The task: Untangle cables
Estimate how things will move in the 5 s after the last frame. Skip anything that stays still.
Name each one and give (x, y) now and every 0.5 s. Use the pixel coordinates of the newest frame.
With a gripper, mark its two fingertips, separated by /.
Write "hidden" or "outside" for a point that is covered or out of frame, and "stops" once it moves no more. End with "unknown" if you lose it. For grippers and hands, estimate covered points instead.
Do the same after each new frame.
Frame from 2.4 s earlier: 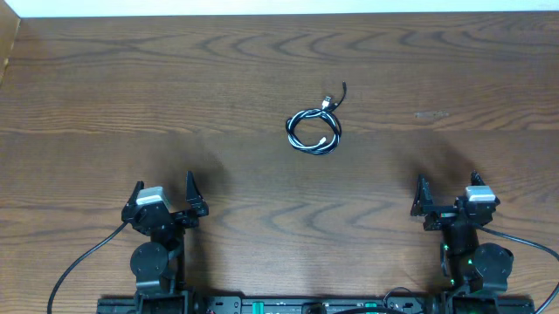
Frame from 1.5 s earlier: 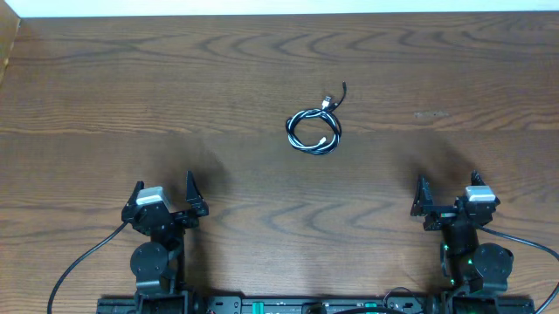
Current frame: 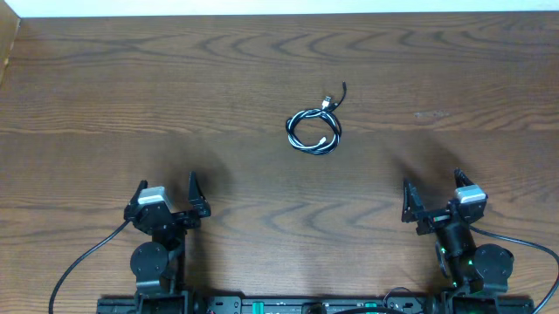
black cable: (316, 129) (316, 129) (316, 129) (316, 129) (316, 129) (316, 129) (316, 129) (316, 129) (314, 128) (298, 113) (304, 110)
white cable: (314, 129) (314, 129) (314, 129) (314, 129) (314, 129) (314, 129) (314, 129) (314, 129) (313, 129) (297, 115) (303, 112)
robot's left gripper: (148, 182)/(194, 175) (149, 180)/(194, 173) (153, 132)/(201, 129) (211, 92)/(256, 98) (243, 94)/(284, 99) (262, 115)/(280, 114) (276, 124)/(293, 122) (280, 122)/(293, 119) (287, 127)/(288, 126) (288, 103)/(290, 103) (308, 99)/(309, 99)
robot's right gripper: (405, 180)/(452, 171) (403, 176)/(449, 166) (407, 142)/(453, 131) (400, 109)/(441, 101) (389, 99)/(425, 88) (384, 103)/(411, 95) (378, 104)/(405, 96) (378, 105)/(405, 97) (378, 105)/(405, 97) (369, 101)/(393, 97) (340, 98)/(359, 98)

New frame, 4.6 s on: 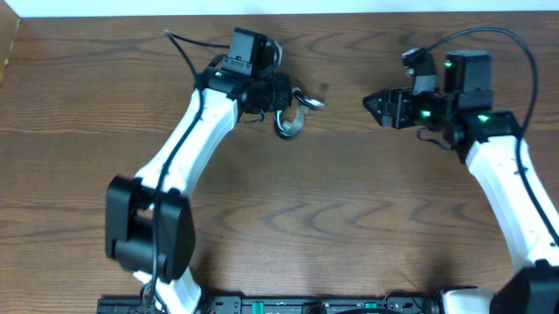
black cable: (295, 110) (306, 111) (318, 111) (327, 112) (330, 113) (333, 114) (328, 120) (312, 135) (319, 140) (326, 144) (330, 148)
white cable: (294, 113) (305, 112) (316, 111) (324, 110) (327, 107) (329, 105) (324, 111) (308, 133) (318, 142) (326, 147) (330, 152)
robot's left gripper: (291, 95)/(292, 95) (311, 99)/(312, 99) (319, 94)/(320, 94) (332, 82)/(333, 81) (337, 75)/(338, 74) (318, 68)/(319, 68) (301, 98)/(302, 98) (306, 108)/(307, 108) (310, 122)/(312, 122) (317, 136)/(318, 136) (307, 132)/(328, 133)
robot's right gripper: (362, 101)/(384, 98) (338, 99)/(356, 102) (329, 103)/(348, 109) (328, 109)/(349, 116) (341, 119)/(359, 127) (342, 117)/(359, 124) (344, 119)/(361, 126) (340, 123)/(357, 129) (339, 126)/(355, 132) (357, 126)/(373, 134) (361, 125)/(380, 135)

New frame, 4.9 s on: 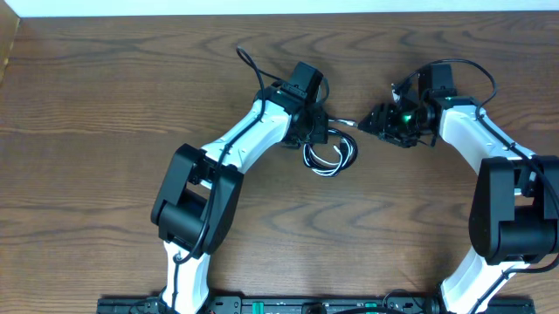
black cable: (330, 148) (330, 148) (330, 148) (330, 148) (330, 141) (327, 128) (326, 118) (330, 108) (333, 106) (334, 120) (319, 105)
white cable: (330, 152) (330, 152) (330, 152) (331, 151) (331, 144) (328, 130) (326, 119) (330, 111) (332, 108) (333, 119) (318, 104)
robot's left gripper: (308, 136)/(328, 136) (318, 136)/(336, 140) (336, 163)/(347, 168) (342, 164)/(350, 168) (344, 158)/(345, 159) (325, 114)/(326, 114) (331, 109)/(333, 108) (334, 96)/(335, 95) (342, 88)/(342, 87) (349, 87)/(350, 86) (333, 65)/(334, 65)
robot's right gripper: (360, 126)/(378, 135) (372, 125)/(394, 136) (374, 129)/(397, 140) (375, 130)/(398, 140) (373, 128)/(392, 137) (366, 98)/(383, 102) (337, 99)/(349, 103) (336, 94)/(346, 98) (343, 85)/(352, 88) (345, 87)/(349, 88) (362, 98)/(368, 100)

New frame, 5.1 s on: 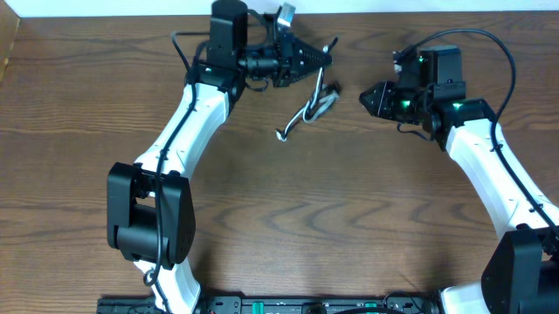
black cable: (315, 100) (317, 103) (319, 105) (321, 107) (318, 110) (323, 107) (331, 113) (341, 117) (346, 120) stops
white cable: (314, 99) (316, 101) (319, 102) (321, 104) (320, 105) (325, 103) (328, 114) (334, 121) (342, 125) stops
robot's left gripper: (331, 59)/(331, 58) (336, 56)/(336, 56) (336, 56)/(336, 56) (336, 56)/(336, 56) (336, 56)/(336, 56) (336, 56)/(336, 56) (315, 90)/(316, 89) (289, 119)/(300, 113) (288, 128)/(312, 116) (320, 123)/(336, 114) (324, 112)/(325, 111)
robot's right gripper: (360, 98)/(368, 100) (347, 93)/(357, 96) (342, 99)/(354, 107) (326, 97)/(336, 104) (311, 97)/(319, 102) (315, 95)/(315, 95) (345, 88)/(345, 88) (352, 88)/(352, 88) (352, 91)/(352, 91) (352, 92)/(352, 92) (353, 96)/(353, 96)

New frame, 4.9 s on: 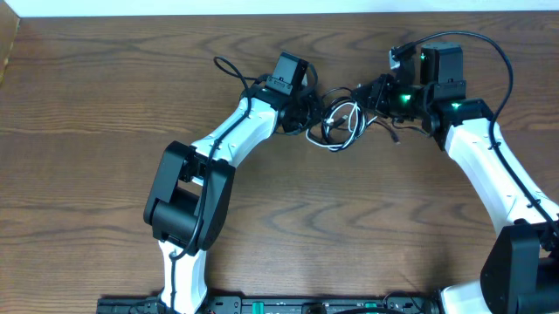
black cable: (343, 120) (362, 126) (348, 127) (338, 127) (333, 125) (339, 125) (352, 125) (346, 127) (350, 127) (350, 126) (361, 119)
white cable: (341, 126) (357, 131) (345, 130) (337, 129) (335, 128) (342, 128) (355, 130) (348, 131) (352, 129) (352, 128) (362, 122)
robot's left gripper: (322, 116)/(324, 116) (350, 105)/(351, 104) (348, 94)/(349, 93) (340, 91)/(341, 90) (344, 82)/(345, 81) (325, 97)/(344, 80) (317, 100)/(341, 95) (334, 113)/(355, 117) (335, 115)/(353, 120) (352, 122)/(358, 124) (350, 124)/(351, 124)
robot's right gripper: (352, 94)/(352, 94) (352, 97)/(352, 97) (347, 96)/(353, 98) (334, 106)/(353, 102) (326, 116)/(327, 115) (340, 93)/(340, 93) (345, 92)/(345, 92) (344, 93)/(344, 93) (344, 92)/(344, 92) (344, 92)/(344, 92) (394, 59)/(394, 59)

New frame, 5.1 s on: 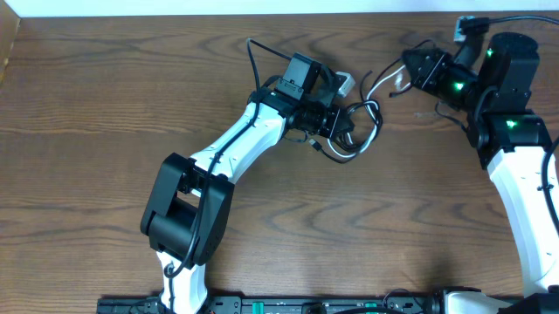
black cable: (363, 118) (369, 147) (363, 140) (351, 121) (337, 112) (338, 112) (339, 112) (338, 111) (333, 111) (307, 122) (316, 112)
white cable: (365, 120) (369, 142) (364, 143) (353, 128) (344, 117) (342, 117) (341, 118) (341, 116) (337, 114) (311, 115) (317, 108)
robot's left gripper: (353, 127)/(354, 127) (372, 142)/(373, 142) (371, 141)/(371, 141) (348, 122)/(349, 122) (339, 112)/(340, 111) (341, 105)/(342, 105) (341, 105)/(342, 105) (341, 105)/(342, 105) (327, 105)/(328, 105) (305, 104)/(306, 104) (319, 93)/(320, 92)
robot's right gripper: (404, 54)/(404, 54) (396, 42)/(396, 42) (378, 61)/(408, 76) (444, 80)/(479, 103) (375, 94)/(395, 92) (348, 106)/(360, 103) (341, 108)/(348, 105) (343, 111)/(348, 109) (362, 100)/(362, 100) (416, 96)/(416, 96) (364, 115)/(373, 116)

